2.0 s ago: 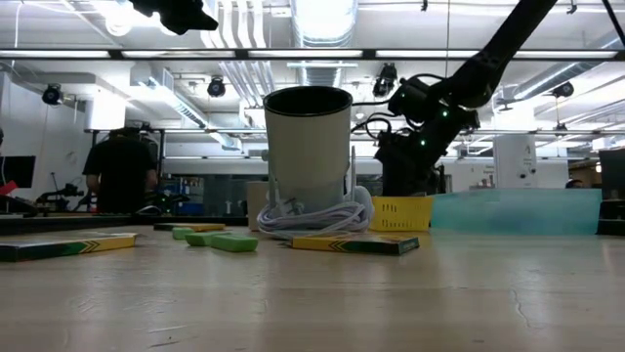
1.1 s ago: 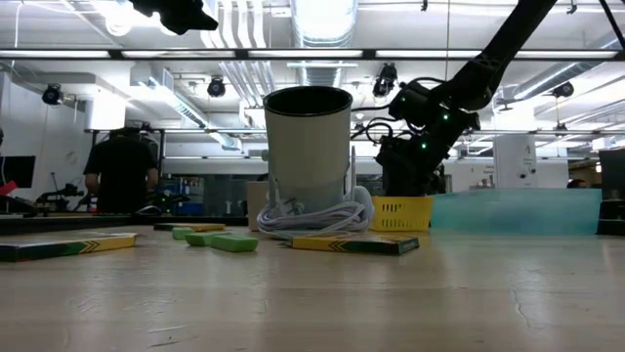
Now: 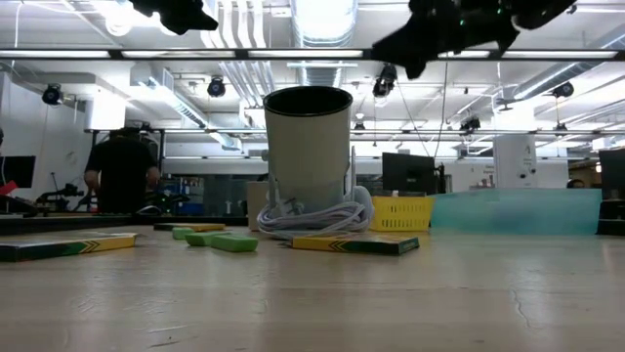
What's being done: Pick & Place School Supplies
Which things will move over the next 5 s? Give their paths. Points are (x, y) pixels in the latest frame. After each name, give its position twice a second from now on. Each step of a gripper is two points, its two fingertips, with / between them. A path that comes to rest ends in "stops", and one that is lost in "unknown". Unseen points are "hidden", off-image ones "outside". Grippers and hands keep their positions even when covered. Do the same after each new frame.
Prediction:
robot's left gripper: (214, 26)/(203, 17) (214, 26)/(203, 17) (214, 27)/(203, 18) (209, 48)/(198, 41) (193, 94)/(180, 90) (186, 140)/(173, 138) (236, 56)/(229, 49) (234, 7)/(231, 2) (186, 6)/(179, 1) (157, 8)/(147, 2) (156, 7)/(147, 1)
robot's right gripper: (372, 47)/(370, 55) outside/(367, 4) outside (280, 48)/(282, 68) (251, 59)/(259, 75) outside/(234, 14) (229, 26)/(236, 38) stops

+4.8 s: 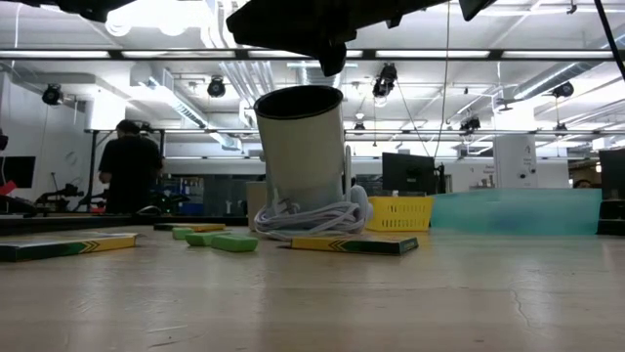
green eraser: (234, 242) (234, 242) (234, 242) (234, 242) (234, 242) (234, 242) (234, 242) (238, 241) (238, 241) (233, 238) (229, 160)
robot's right gripper: (230, 28)/(236, 38) (240, 38)/(248, 47) (247, 37)/(260, 50) (258, 75)/(283, 88) (218, 158)/(252, 159) (209, 205)/(245, 208) (209, 224)/(244, 227) (220, 243)/(254, 244) (229, 245)/(249, 245) (236, 245)/(241, 245) (225, 191)/(231, 191)

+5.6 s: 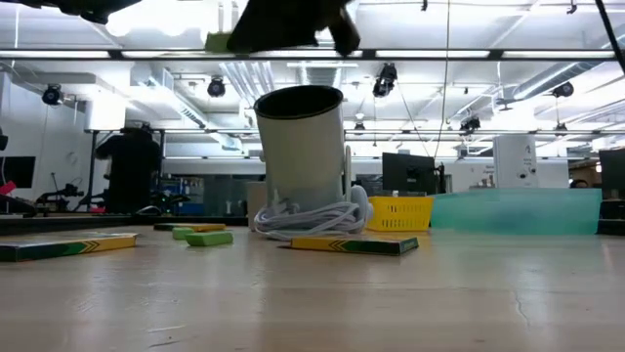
green eraser: (227, 43) hidden (378, 6) (386, 65) (385, 131) hidden hidden hidden hidden hidden hidden
robot's right gripper: (236, 46)/(241, 48) outside (376, 7)/(376, 9) (394, 75)/(395, 76) (391, 138)/(392, 139) (388, 178)/(390, 179) (386, 199)/(388, 200) (386, 211)/(388, 212) (382, 207)/(387, 209) (377, 200)/(385, 203) (363, 135)/(367, 140)

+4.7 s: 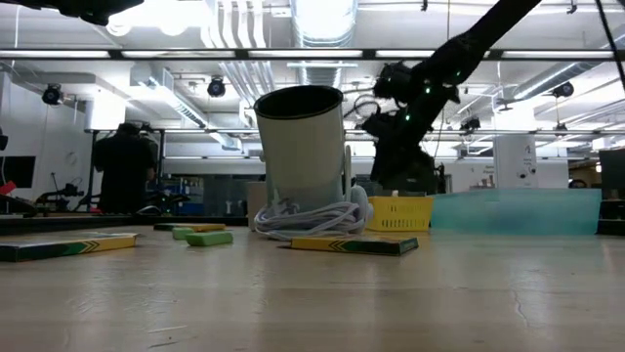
robot's left gripper: (156, 13)/(146, 7) (156, 13)/(146, 7) (156, 13)/(147, 7) (156, 13)/(146, 7) (156, 13)/(146, 7) (156, 13)/(146, 7) (156, 13)/(146, 7) (157, 11)/(146, 9) (156, 23)/outside (164, 40)/(168, 16) (176, 60)/(186, 40)
robot's right gripper: (372, 178)/(379, 182) (365, 108)/(367, 114) (394, 75)/(389, 81) (428, 58)/(416, 62) (426, 28)/(416, 34) stops

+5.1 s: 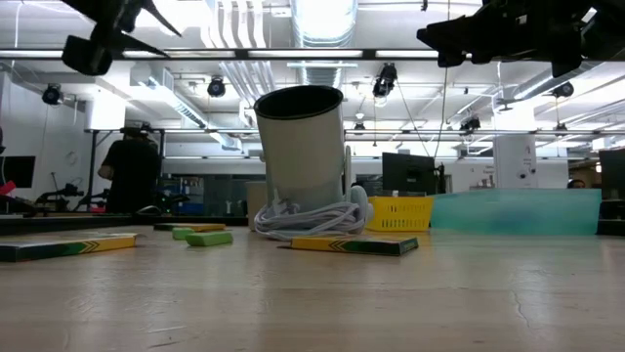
green eraser: (184, 234) (184, 234) (184, 234) (184, 234) (184, 234) (184, 234) (184, 234) (182, 234) (179, 234) (192, 208) (228, 145)
robot's left gripper: (176, 71)/(189, 53) (189, 125)/(209, 115) (174, 157)/(200, 152) (165, 180)/(203, 176) (157, 210)/(199, 209) (162, 220)/(202, 218) (160, 216)/(197, 215) (157, 236)/(194, 233) (166, 235)/(182, 234) (173, 223)/(187, 222) (201, 159)/(212, 154)

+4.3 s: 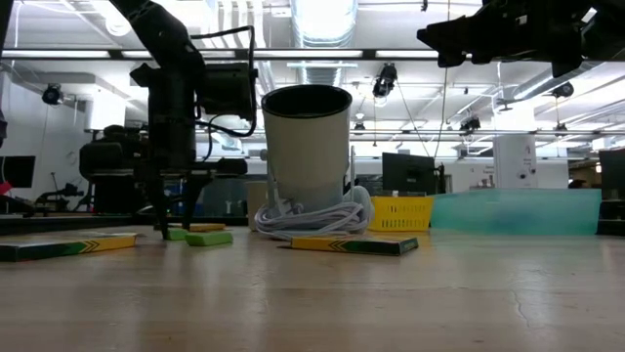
green eraser: (178, 234) (214, 170) (250, 107) (281, 56) (304, 24) (315, 9) stops
robot's left gripper: (168, 233)/(182, 232) (186, 190)/(198, 187) (235, 109)/(242, 103) (281, 50)/(285, 44) outside (316, 14)/(315, 5) stops
robot's right gripper: (425, 31)/(416, 35) (425, 31)/(416, 36) (425, 31)/(416, 36) (425, 31)/(416, 36) (425, 31)/(416, 36) (425, 31)/(416, 36) (424, 2)/(416, 11) outside (338, 17)/(336, 40) (333, 16)/(332, 39) (332, 27)/(332, 51)

